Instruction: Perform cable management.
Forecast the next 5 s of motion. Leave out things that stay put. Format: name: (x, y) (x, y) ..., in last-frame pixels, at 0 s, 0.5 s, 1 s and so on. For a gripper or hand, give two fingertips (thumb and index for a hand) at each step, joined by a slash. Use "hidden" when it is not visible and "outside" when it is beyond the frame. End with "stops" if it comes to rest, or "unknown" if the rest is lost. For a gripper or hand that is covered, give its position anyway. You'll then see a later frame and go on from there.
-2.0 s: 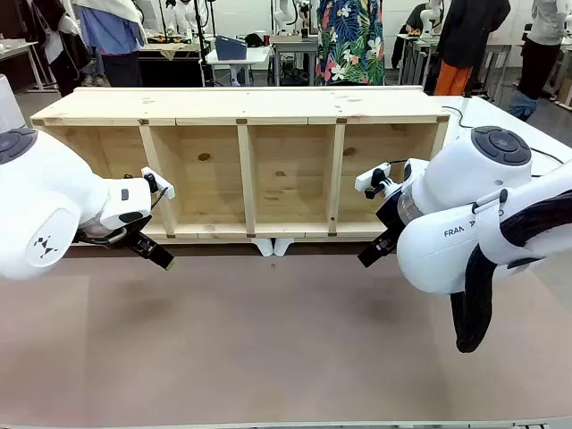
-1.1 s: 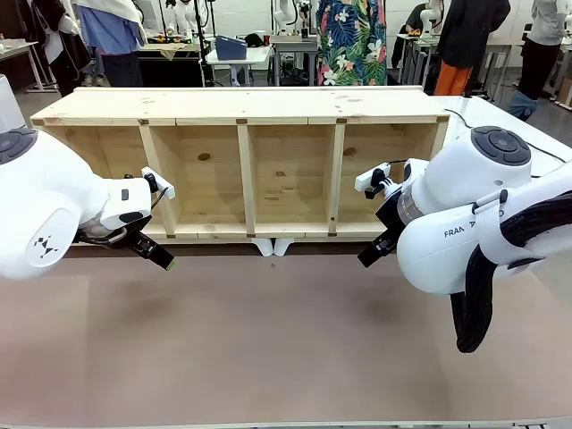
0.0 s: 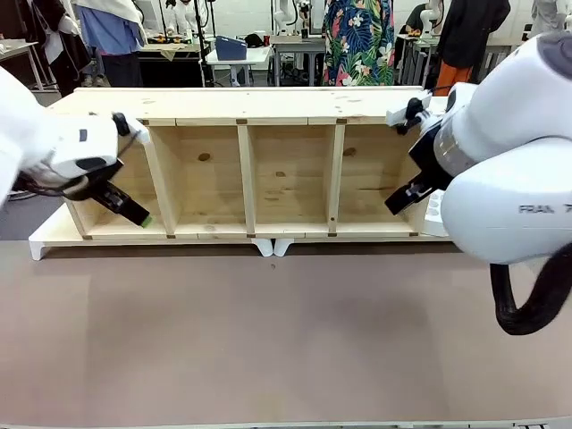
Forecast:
black power cable with plug: (525, 143) (525, 143) (527, 144) (529, 146) (531, 147) (531, 152) (490, 148) hidden hidden hidden hidden
hand on the left: outside outside outside outside (427, 81)/(431, 90) (427, 58)/(433, 72) (312, 16)/(318, 31) outside outside outside outside
robot's left gripper: (151, 225)/(119, 202) (113, 188)/(74, 163) (71, 189)/(26, 165) (46, 182)/outside (43, 182)/outside stops
robot's right gripper: (431, 188)/(393, 210) (467, 156)/(420, 180) (515, 142)/(456, 162) (531, 146)/(468, 166) stops

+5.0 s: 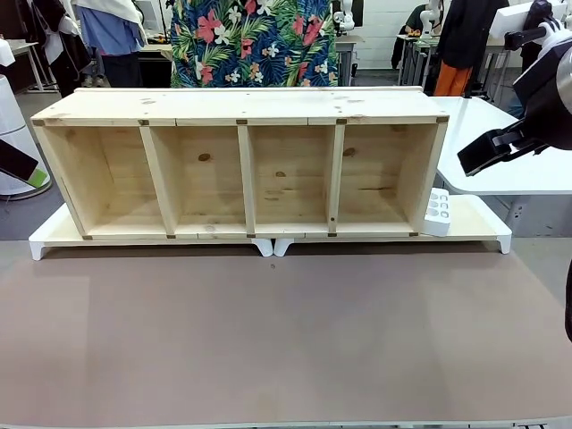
black power cable with plug: hidden hidden hidden hidden (192, 248) (187, 256) (184, 263) (173, 282) (174, 284) (179, 285) (179, 285)

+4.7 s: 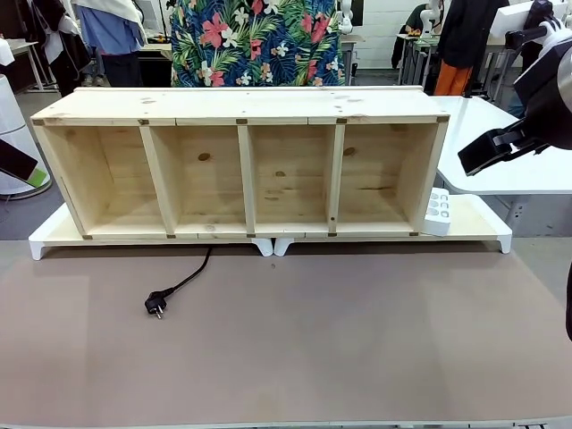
robot's right gripper: (531, 148)/(468, 168) (531, 148)/(468, 168) (530, 148)/(467, 169) (477, 137)/(420, 162) (409, 123)/(352, 138) (339, 140)/(281, 146) (290, 180)/(237, 187) (261, 202)/(212, 201) (248, 210)/(199, 210) (249, 209)/(200, 209) (214, 227)/(166, 223)

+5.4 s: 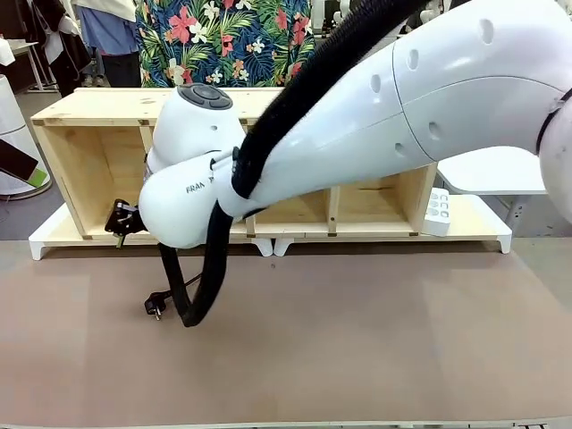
robot's right gripper: (172, 253)/(124, 245) (189, 263)/(144, 251) (183, 276)/(140, 267) (192, 282)/(152, 275) (196, 290)/(157, 284) (192, 295)/(159, 289) (188, 298)/(164, 293) (184, 299)/(162, 294) (175, 300)/(168, 299) stops

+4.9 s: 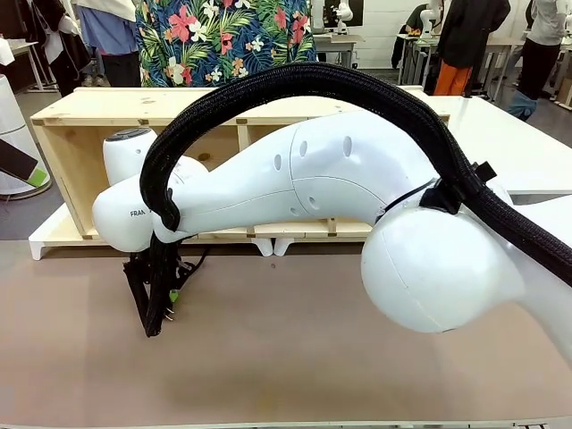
black power cable with plug: (180, 282) (180, 282) (179, 281) (176, 282) (178, 283) (187, 284) (201, 286) (198, 286) (212, 293) (257, 297) (300, 290)
robot's right gripper: (173, 301)/(167, 300) (173, 301)/(167, 300) (173, 301)/(167, 300) (170, 302)/(164, 301) (180, 306)/(174, 305) (206, 313)/(198, 313) (227, 316)/(220, 316) (222, 317)/(214, 316) (233, 328)/(226, 328) (300, 341)/(292, 341) (354, 344)/(346, 342)

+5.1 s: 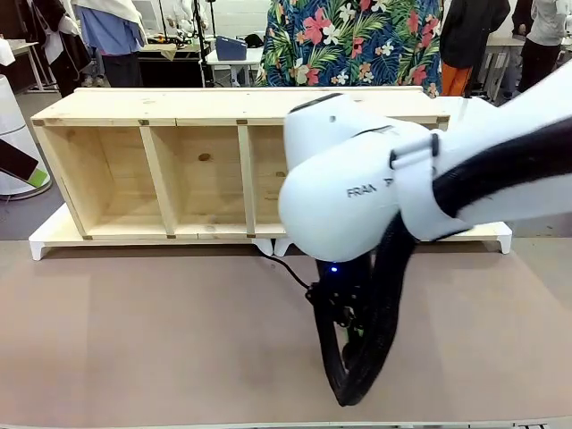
black power cable with plug: (308, 289) (342, 294) (360, 280) (375, 259) (381, 250) (382, 250) (415, 235) (427, 213) (415, 203) (401, 194) (397, 186)
robot's right gripper: (364, 346)/(355, 344) (412, 356)/(402, 353) (441, 334)/(431, 330) (468, 297)/(458, 294) (466, 277)/(457, 274) (473, 277)/(463, 274) (550, 247)/(539, 246) (565, 206)/(554, 206) (535, 200)/(526, 198) (504, 179)/(496, 179) (511, 164)/(502, 164)

